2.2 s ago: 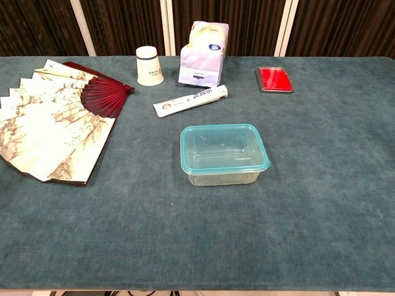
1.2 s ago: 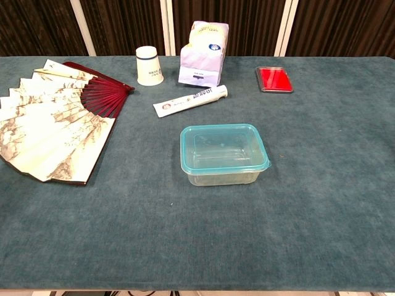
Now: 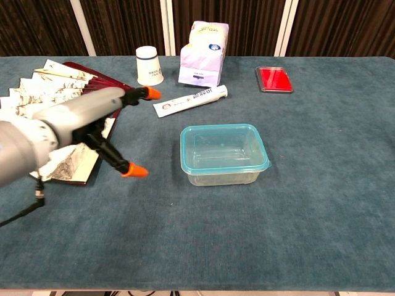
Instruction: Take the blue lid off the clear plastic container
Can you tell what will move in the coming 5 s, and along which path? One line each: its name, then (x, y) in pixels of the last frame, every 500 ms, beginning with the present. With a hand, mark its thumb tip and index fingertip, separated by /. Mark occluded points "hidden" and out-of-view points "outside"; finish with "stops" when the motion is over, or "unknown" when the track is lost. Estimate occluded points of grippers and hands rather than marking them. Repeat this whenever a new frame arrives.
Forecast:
clear plastic container: (223, 155) (223, 155) (230, 148) (235, 140) (239, 131) (236, 140) (243, 150) (252, 158) (257, 162) stops
blue plastic lid: (223, 149) (223, 149) (230, 141) (236, 132) (240, 123) (238, 134) (245, 145) (254, 153) (259, 157) stops
left robot hand: (147, 173)/(160, 96) (192, 182)/(199, 111) (216, 174)/(222, 106) (226, 165)/(234, 102) (232, 157)/(243, 99) (219, 166)/(247, 107) (223, 176)/(256, 117) (233, 184)/(264, 127) (238, 187)/(268, 131) stops
right robot hand: outside outside outside outside outside outside outside (368, 197)/(354, 117) (311, 190)/(308, 114) (297, 185)/(297, 113) (293, 184)/(294, 114)

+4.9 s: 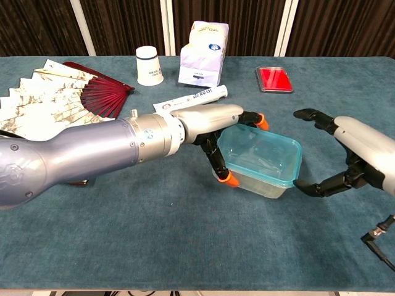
blue plastic lid: (259, 155) (258, 154) (258, 156) (260, 156) (261, 155) (259, 154) (258, 152) (254, 146) (257, 144) (261, 144) (260, 138)
left robot hand: (238, 184)/(268, 129) (237, 184)/(266, 128) (238, 186)/(267, 130) (239, 187)/(268, 131) (241, 187)/(268, 130) (240, 188)/(266, 133) (238, 187)/(265, 133) (234, 183)/(262, 130) (236, 184)/(263, 132) (238, 185)/(267, 129) (228, 178)/(259, 116)
right robot hand: (294, 182)/(294, 114) (291, 191)/(293, 116) (289, 190)/(294, 116) (289, 188)/(296, 114) (288, 184)/(298, 111) (287, 180)/(300, 105) (286, 176)/(300, 99) (284, 163)/(300, 84) (284, 156)/(302, 80) (291, 160)/(298, 107) (295, 151)/(294, 138)

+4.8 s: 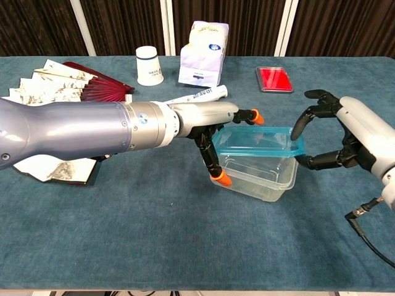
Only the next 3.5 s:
blue plastic lid: (258, 142) (262, 131) (263, 117) (296, 113) (354, 92) (361, 103) (360, 103) (342, 112)
left robot hand: (231, 184)/(263, 123) (223, 170)/(254, 107) (198, 128)/(223, 60) (154, 102)/(180, 30) (86, 84)/(110, 4) outside outside outside
right robot hand: (295, 155)/(293, 138) (294, 144)/(296, 138) (297, 122)/(299, 117) (314, 102)/(315, 97) (364, 76)/(364, 72) outside outside outside

